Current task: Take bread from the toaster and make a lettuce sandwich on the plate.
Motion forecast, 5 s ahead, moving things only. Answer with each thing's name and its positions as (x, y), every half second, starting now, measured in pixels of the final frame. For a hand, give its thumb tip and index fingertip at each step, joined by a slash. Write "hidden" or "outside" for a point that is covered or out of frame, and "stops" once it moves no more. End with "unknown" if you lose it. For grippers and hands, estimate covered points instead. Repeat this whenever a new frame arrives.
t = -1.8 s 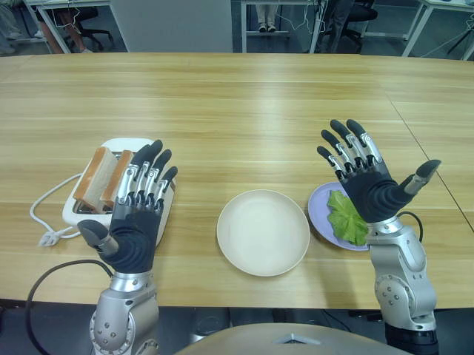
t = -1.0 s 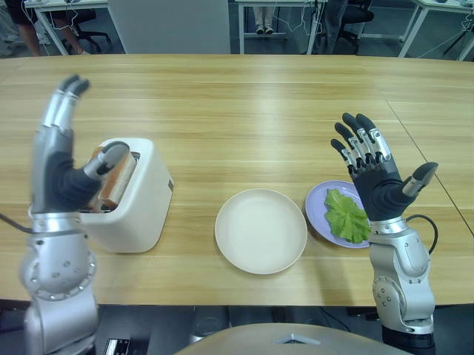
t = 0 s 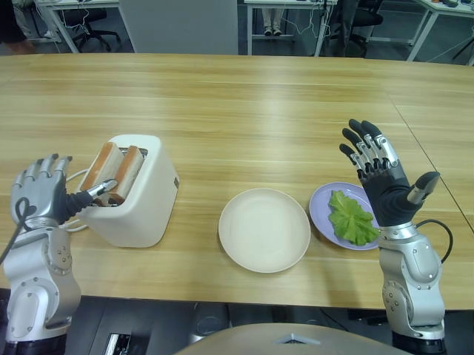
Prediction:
white bread slice: (106, 183) (104, 183) (111, 176) (100, 129) (176, 100) (278, 209) (275, 217) (272, 226) (269, 232) (265, 238) (262, 243)
green lettuce leaf: (353, 218) (353, 218) (357, 220) (361, 221) (354, 217) (353, 203) (315, 203) (277, 203) (270, 213) (272, 226) (273, 238)
beige plate: (264, 231) (264, 231) (268, 229) (268, 229) (266, 229) (264, 229) (264, 229) (264, 229) (263, 233) (261, 237) (260, 241)
purple plate: (350, 216) (350, 216) (354, 217) (357, 218) (352, 214) (354, 198) (356, 199) (359, 199) (358, 198) stops
left robot hand: (115, 182)/(70, 158) (98, 187)/(77, 175) (106, 183)/(88, 172) (73, 138)/(52, 129) (139, 109)/(120, 90) (255, 198)/(249, 186) (256, 202)/(245, 178) (257, 206)/(241, 169) (222, 203)/(197, 167) (178, 199)/(142, 165) (144, 194)/(102, 166)
right robot hand: (438, 175)/(364, 123) (439, 177)/(363, 124) (433, 181)/(358, 130) (350, 214)/(346, 169) (357, 240)/(354, 203) (364, 212)/(356, 196) (328, 210)/(320, 193) (293, 207)/(284, 190) (284, 220)/(272, 195) (281, 238)/(266, 202) (280, 249)/(263, 203)

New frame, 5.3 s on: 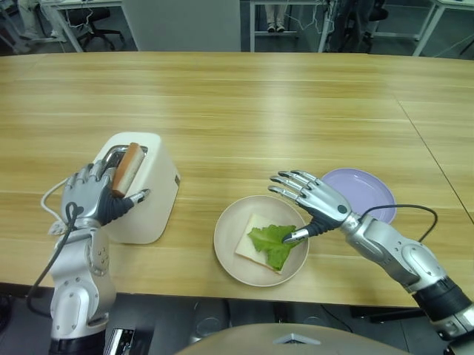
white bread slice: (128, 180) (130, 177) (130, 179) (130, 179) (129, 176) (129, 170) (125, 155) (145, 138) (203, 165) (263, 227) (267, 235)
left robot hand: (148, 192)/(113, 171) (130, 172)/(109, 152) (108, 127)/(107, 110) (131, 162)/(106, 139) (135, 172)/(100, 149) (129, 172)/(105, 153) (123, 156)/(104, 139) (136, 133)/(117, 117) (186, 158)/(171, 147) (244, 217)/(233, 211) (256, 226)/(244, 219)
right robot hand: (284, 240)/(270, 189) (305, 239)/(293, 188) (315, 235)/(305, 177) (311, 245)/(301, 185) (308, 250)/(298, 188) (307, 250)/(296, 188) (307, 251)/(295, 189) (314, 259)/(300, 191) (321, 286)/(297, 210) (314, 322)/(276, 248) (302, 311)/(273, 251)

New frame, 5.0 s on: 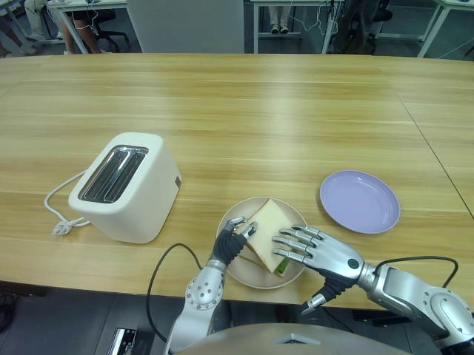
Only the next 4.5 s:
white bread slice: (264, 243) (263, 243) (257, 241) (256, 241) (258, 241) (258, 238) (260, 220) (257, 192) (258, 188) (260, 184)
white bread slice: (267, 235) (263, 237) (255, 232) (255, 230) (259, 230) (258, 227) (260, 211) (256, 184) (257, 180) (258, 177)
green lettuce leaf: (279, 247) (277, 246) (272, 244) (273, 243) (277, 243) (276, 240) (276, 223) (270, 196) (271, 192) (272, 189)
beige plate: (263, 243) (262, 242) (256, 241) (255, 241) (258, 241) (257, 238) (258, 220) (254, 192) (256, 188) (257, 184)
left robot hand: (256, 226)/(244, 219) (257, 230)/(243, 219) (235, 212)/(211, 182) (213, 244)/(202, 212) (205, 303)/(218, 282) (219, 295)/(231, 277) (229, 275)/(238, 260) (233, 235)/(239, 219) (238, 233)/(237, 202) (241, 231)/(236, 189)
right robot hand: (302, 311)/(273, 251) (290, 300)/(265, 249) (279, 279)/(257, 242) (291, 285)/(266, 259) (310, 308)/(281, 289) (302, 310)/(272, 292) (284, 278)/(263, 264) (279, 240)/(262, 223) (309, 218)/(292, 182) (333, 200)/(315, 149)

